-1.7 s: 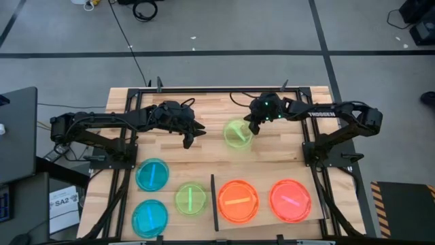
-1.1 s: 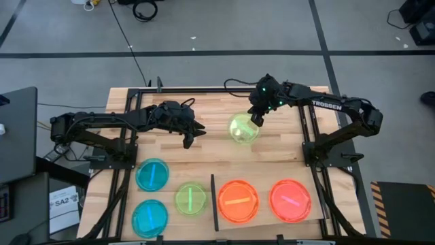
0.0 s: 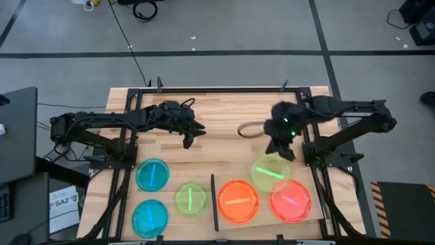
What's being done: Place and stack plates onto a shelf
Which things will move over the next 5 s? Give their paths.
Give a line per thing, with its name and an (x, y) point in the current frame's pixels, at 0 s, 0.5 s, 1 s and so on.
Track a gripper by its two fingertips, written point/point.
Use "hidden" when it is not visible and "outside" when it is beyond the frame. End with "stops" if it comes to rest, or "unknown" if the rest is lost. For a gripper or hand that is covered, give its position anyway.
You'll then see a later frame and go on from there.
translucent green plate: (271, 174) (286, 191) (296, 205) (293, 202) (292, 202) stops
robot's left gripper: (205, 128)/(206, 132) (205, 127)/(206, 132) (205, 128)/(206, 132) (205, 128)/(206, 132) (205, 128)/(206, 132) (205, 128)/(206, 132) (205, 128)/(206, 132) (205, 128)/(206, 133) (191, 141)/(192, 146) (170, 146)/(170, 151) (162, 150)/(161, 155)
robot's right gripper: (266, 153)/(266, 153) (283, 170)/(283, 170) (289, 183)/(289, 182) (289, 181)/(289, 181) (289, 181)/(289, 181) (287, 179)/(287, 178) (287, 181)/(286, 176) (286, 180)/(285, 174) (283, 176)/(282, 169) stops

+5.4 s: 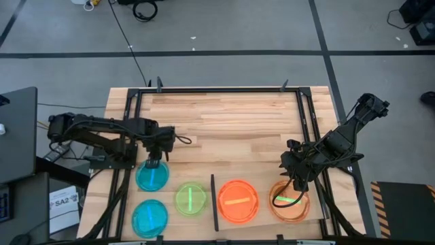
translucent blue plate: (152, 175) (152, 175) (152, 175) (153, 175) (155, 174) (156, 174) (158, 171) (164, 167) (176, 161) (192, 158) (210, 161)
robot's left gripper: (162, 153)/(161, 158) (161, 155)/(160, 161) (159, 156)/(158, 161) (157, 157)/(156, 162) (156, 158)/(156, 160) (157, 158)/(157, 159) (156, 156)/(155, 156) (160, 150)/(160, 151) (172, 143)/(172, 144) (182, 136)/(182, 137) (196, 141)/(196, 142)

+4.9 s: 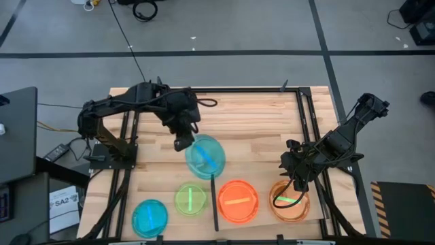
translucent blue plate: (205, 157) (224, 174) (232, 186) (239, 198) (240, 197) (239, 199) stops
robot's left gripper: (193, 140)/(193, 140) (208, 158)/(208, 158) (222, 181)/(222, 181) (224, 183)/(224, 184) (226, 183)/(226, 183) (226, 184)/(226, 185) (225, 183)/(227, 186) (225, 181)/(227, 187) (224, 180)/(226, 186) (212, 164)/(214, 171) (187, 155)/(189, 163)

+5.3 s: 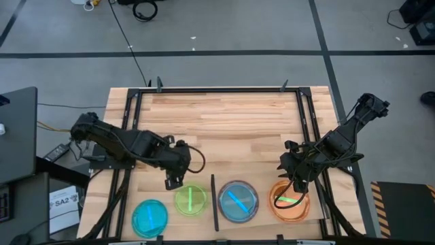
translucent green plate: (191, 199) (191, 199) (191, 199) (191, 199) (191, 199) (191, 199) (192, 199) (191, 201) (189, 204) (180, 210) (179, 201)
robot's left gripper: (180, 161)/(182, 169) (175, 168)/(177, 174) (178, 180)/(180, 183) (178, 180)/(181, 184) (181, 184)/(184, 188) (182, 185)/(184, 188) (182, 187)/(183, 187) (181, 189)/(182, 189) (182, 189)/(182, 189) (173, 195)/(173, 195) (171, 189)/(171, 189)

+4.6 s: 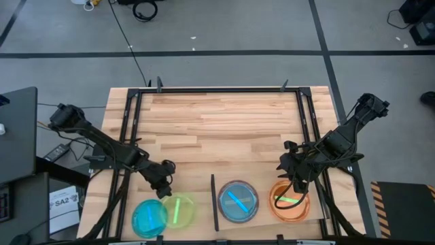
translucent green plate: (177, 211) (179, 198) (186, 169) (197, 134) (203, 120) (208, 119) (213, 118) stops
robot's left gripper: (171, 195)/(171, 195) (171, 186)/(171, 186) (175, 160)/(175, 160) (183, 127)/(183, 127) (188, 112)/(188, 112) (200, 114)/(200, 114) stops
robot's right gripper: (279, 176)/(277, 170) (277, 177)/(275, 170) (269, 165)/(269, 157) (251, 132)/(253, 126) (243, 109)/(247, 105) (234, 108)/(238, 104) (225, 111)/(229, 107) (225, 108)/(227, 106) stops

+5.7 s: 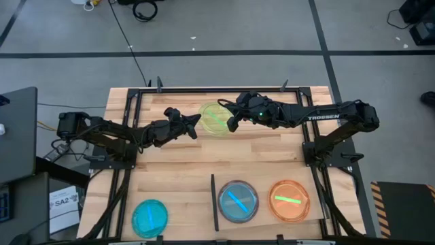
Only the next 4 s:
translucent green plate: (215, 118) (216, 116) (217, 114) (237, 122) (257, 131) (271, 167) (284, 194) (291, 205) (292, 205)
robot's right gripper: (225, 106)/(225, 106) (225, 105)/(226, 105) (227, 100)/(227, 100) (240, 90)/(240, 90) (263, 111)/(263, 111) (275, 147)/(275, 147) (278, 176)/(278, 176) (285, 182)/(285, 182) (286, 184)/(286, 183)

